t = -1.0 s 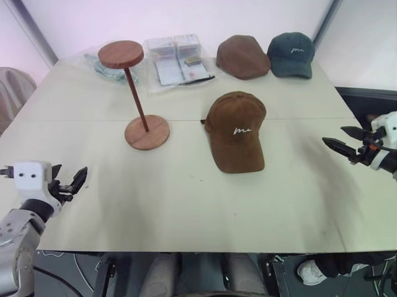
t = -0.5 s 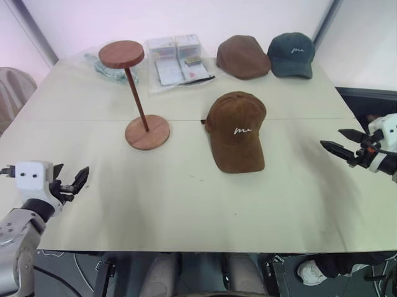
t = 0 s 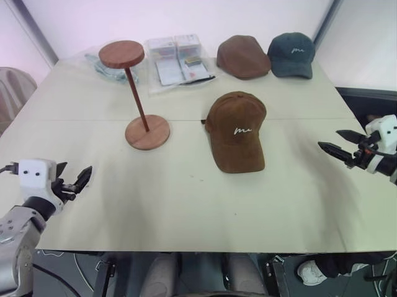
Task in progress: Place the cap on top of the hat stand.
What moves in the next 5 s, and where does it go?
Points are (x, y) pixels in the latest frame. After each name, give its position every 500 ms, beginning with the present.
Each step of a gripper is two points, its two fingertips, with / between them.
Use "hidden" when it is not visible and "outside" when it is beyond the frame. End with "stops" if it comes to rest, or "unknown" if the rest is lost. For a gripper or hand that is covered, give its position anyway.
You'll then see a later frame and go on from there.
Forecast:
brown baseball cap: (235, 131) (235, 131) (235, 131) (235, 131) (235, 131) (234, 131) (226, 130) (234, 69) (204, 9) (153, 2) (96, 11)
left gripper: (67, 162)/(92, 166) (80, 155)/(103, 161) (97, 147)/(117, 155) (113, 139)/(130, 149) (116, 144)/(133, 155) (117, 145)/(134, 156) (115, 145)/(133, 156) (108, 142)/(127, 153) (84, 134)/(105, 145) (35, 123)/(60, 132) (20, 116)/(47, 125)
right gripper: (318, 143)/(336, 131) (309, 155)/(324, 140) (299, 169)/(310, 151) (288, 184)/(296, 161) (264, 178)/(273, 157) (255, 168)/(262, 149) (253, 158)/(256, 151) (264, 102)/(267, 98) (243, 43)/(246, 37) (208, 37)/(212, 29) (159, 51)/(163, 42)

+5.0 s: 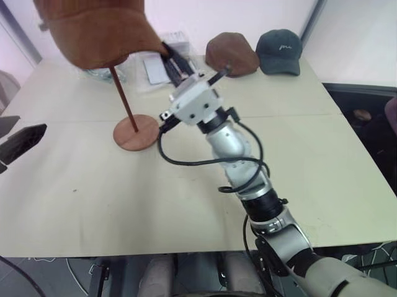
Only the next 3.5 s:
brown baseball cap: (96, 11) (87, 25) (102, 31) (109, 46) (112, 69) (115, 87) stops
left gripper: (20, 116)/(47, 125) (21, 114)/(49, 121) (39, 106)/(62, 113) (46, 100)/(69, 108) (49, 97)/(71, 106) (51, 95)/(73, 104) (48, 106)/(72, 116) (38, 110)/(65, 119)
right gripper: (159, 51)/(163, 42) (141, 65)/(142, 55) (144, 71)/(146, 62) (143, 89)/(148, 74) (137, 118)/(149, 92) (136, 144)/(153, 111) (179, 119)/(205, 87) (221, 86)/(256, 54)

